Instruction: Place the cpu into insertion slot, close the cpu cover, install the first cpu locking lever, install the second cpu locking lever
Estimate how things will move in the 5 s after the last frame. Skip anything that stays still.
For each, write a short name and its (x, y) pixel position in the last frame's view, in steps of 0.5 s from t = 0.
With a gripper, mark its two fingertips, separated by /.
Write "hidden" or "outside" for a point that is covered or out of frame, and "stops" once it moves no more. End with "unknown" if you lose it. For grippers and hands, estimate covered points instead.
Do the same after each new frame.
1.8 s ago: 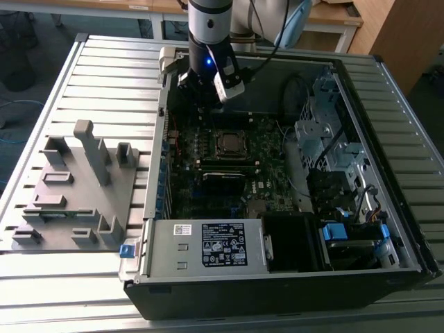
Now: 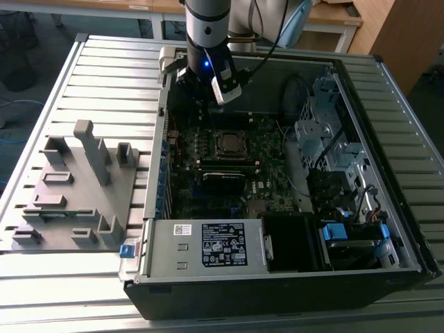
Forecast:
metal CPU locking lever: (211, 119) (211, 119) (211, 119) (211, 119) (212, 119) (215, 118) (219, 118) (222, 120) (226, 121) stops
black robot gripper: (199, 113)/(203, 112) (199, 114)/(202, 113) (199, 114)/(202, 113) (199, 114)/(202, 114) (201, 114)/(204, 113) (205, 113)/(208, 113) (210, 112)/(214, 112) (213, 112)/(216, 111) (215, 112)/(219, 111) stops

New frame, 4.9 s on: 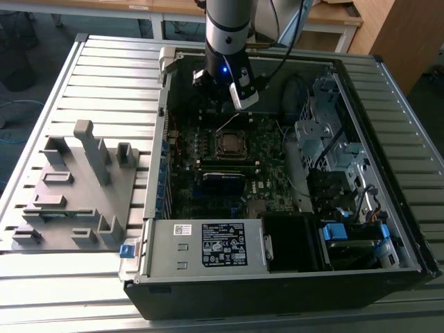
black robot gripper: (216, 114)/(220, 114) (218, 115)/(221, 114) (219, 115)/(223, 114) (219, 116)/(223, 115) (219, 116)/(223, 115) (219, 117)/(223, 116) (220, 117)/(224, 116) (222, 117)/(225, 116) (224, 117)/(228, 117) stops

